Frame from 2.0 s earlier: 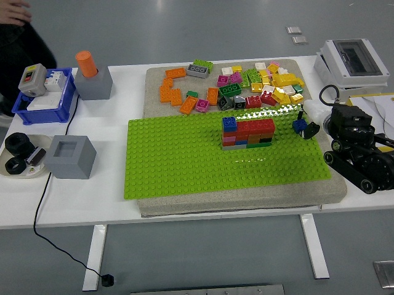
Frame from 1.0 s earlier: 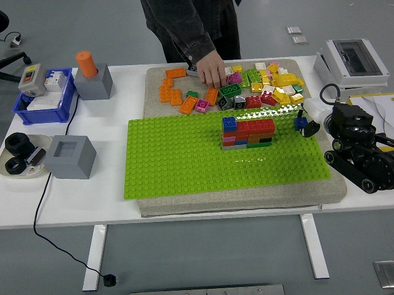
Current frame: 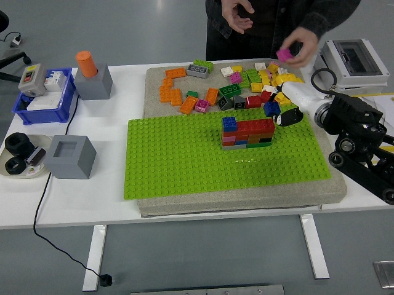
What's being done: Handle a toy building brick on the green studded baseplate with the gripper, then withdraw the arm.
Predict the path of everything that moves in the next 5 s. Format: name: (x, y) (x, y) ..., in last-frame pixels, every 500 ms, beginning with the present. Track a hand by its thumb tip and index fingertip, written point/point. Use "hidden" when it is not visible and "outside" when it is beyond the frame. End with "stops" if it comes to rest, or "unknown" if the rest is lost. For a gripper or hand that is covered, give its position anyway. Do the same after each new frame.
blue toy brick: (272, 109) (248, 116) (244, 122) stops
pink toy brick: (284, 55) (299, 129) hidden hidden hidden hidden hidden hidden hidden hidden (299, 129)
white and black robot hand: (273, 117)/(270, 102) (249, 123)/(245, 109) (244, 129)/(240, 116) (243, 130)/(239, 117) (243, 130)/(239, 117) (243, 131)/(240, 116) (243, 132)/(240, 117) (243, 135)/(240, 117) (244, 134)/(239, 116) (233, 142)/(237, 112) (237, 128)/(239, 96)
human hand on the left: (253, 12)/(252, 23) (214, 7)/(213, 14) (174, 8)/(176, 8) (135, 8)/(131, 12) outside outside outside outside outside outside outside
human hand on the right: (281, 49)/(287, 61) (296, 116)/(302, 121) (281, 73)/(290, 76) (186, 40)/(194, 44) (98, 61)/(108, 66) outside outside outside outside outside outside

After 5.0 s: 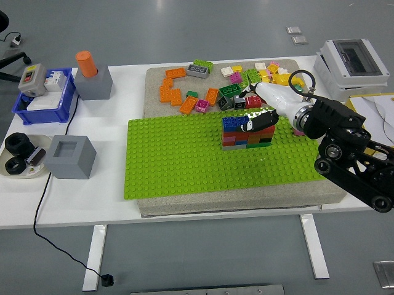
white and black robot hand: (237, 128)/(239, 96) (237, 138)/(244, 114) (235, 141)/(244, 119) (235, 142)/(244, 122) (235, 139)/(244, 121) (234, 140)/(242, 122) (233, 141)/(242, 122) (233, 140)/(242, 122) (231, 133)/(239, 118) (232, 125)/(241, 110) (265, 115)/(273, 93)

